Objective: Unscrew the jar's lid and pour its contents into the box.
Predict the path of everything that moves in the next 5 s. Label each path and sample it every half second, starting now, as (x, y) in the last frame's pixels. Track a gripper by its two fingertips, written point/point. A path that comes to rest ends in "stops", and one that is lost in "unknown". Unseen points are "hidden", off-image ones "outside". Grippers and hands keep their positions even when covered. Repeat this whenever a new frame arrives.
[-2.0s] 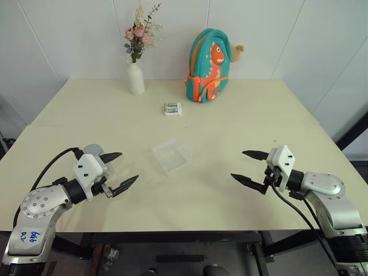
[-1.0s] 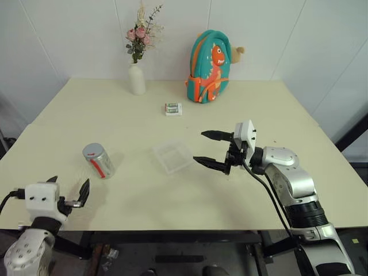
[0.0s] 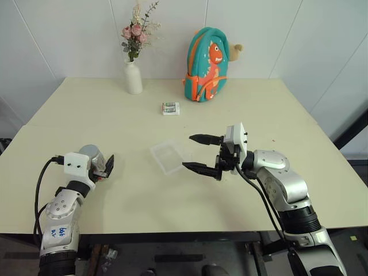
silver jar with red stripe: (95, 163) (98, 163) (115, 156) (141, 154) (168, 152) (170, 154) (173, 156) (169, 160) stops
gray round lid with red mark: (89, 152) (93, 152) (112, 144) (140, 140) (167, 136) (169, 138) (172, 141) (168, 145) (166, 148) (168, 145) (167, 149)
left gripper: (85, 153)/(113, 154) (87, 153)/(111, 155) (110, 147)/(129, 152) (142, 145)/(156, 153) (174, 143)/(183, 155) (179, 145)/(186, 158) (185, 147)/(190, 162) (183, 151)/(186, 166) (180, 154)/(183, 168) (181, 150)/(185, 165) (179, 154)/(184, 168)
right gripper: (189, 137)/(182, 163) (190, 136)/(182, 162) (185, 133)/(175, 155) (175, 130)/(164, 149) (165, 126)/(153, 142) (166, 127)/(158, 146) (166, 127)/(165, 152) (164, 127)/(163, 155) (154, 135)/(152, 163) (158, 129)/(155, 155) (197, 127)/(194, 150)

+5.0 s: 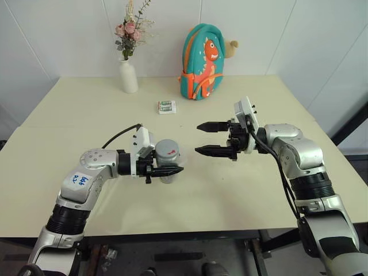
right gripper: (197, 127)/(194, 150) (159, 133)/(159, 162) (156, 129)/(154, 155) (197, 122)/(195, 145) (165, 125)/(165, 153) (159, 131)/(156, 157) (171, 131)/(171, 156) (178, 135)/(178, 159) (167, 133)/(168, 159) (163, 131)/(162, 156) (173, 132)/(173, 157)

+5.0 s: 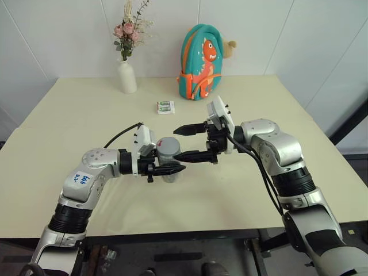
silver jar with red stripe: (169, 162) (170, 162) (170, 162) (170, 162) (168, 163) (156, 156) (144, 144) (131, 132) (133, 122) (146, 115) (154, 111)
gray round lid with red mark: (168, 147) (168, 148) (168, 147) (168, 147) (185, 118) hidden hidden hidden hidden hidden hidden
left gripper: (181, 152)/(186, 167) (181, 153)/(186, 168) (181, 153)/(186, 168) (181, 153)/(186, 168) (179, 154)/(185, 169) (166, 147)/(173, 162) (153, 135)/(161, 149) (140, 124)/(149, 136) (139, 117)/(145, 121) (149, 113)/(152, 105) (156, 110)/(163, 101)
right gripper: (173, 132)/(173, 157) (173, 132)/(175, 158) (163, 134)/(166, 159) (161, 137)/(162, 155) (177, 112)/(175, 124) (200, 115)/(195, 129) (198, 126)/(193, 146) (196, 137)/(191, 162) (194, 139)/(187, 163) (196, 140)/(187, 162) (198, 138)/(187, 158)

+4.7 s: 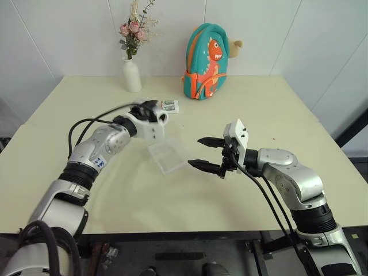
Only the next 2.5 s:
silver jar with red stripe: (152, 114) (155, 109) (149, 108) (110, 119) (86, 133) (89, 140)
left gripper: (153, 113)/(158, 101) (158, 108)/(166, 101) (152, 104)/(164, 103) (103, 111)/(120, 116) (75, 126)/(97, 127) (73, 135)/(101, 135)
right gripper: (197, 140)/(187, 161) (198, 136)/(187, 156) (199, 135)/(187, 152) (201, 139)/(191, 157) (204, 139)/(194, 160) (204, 139)/(194, 159)

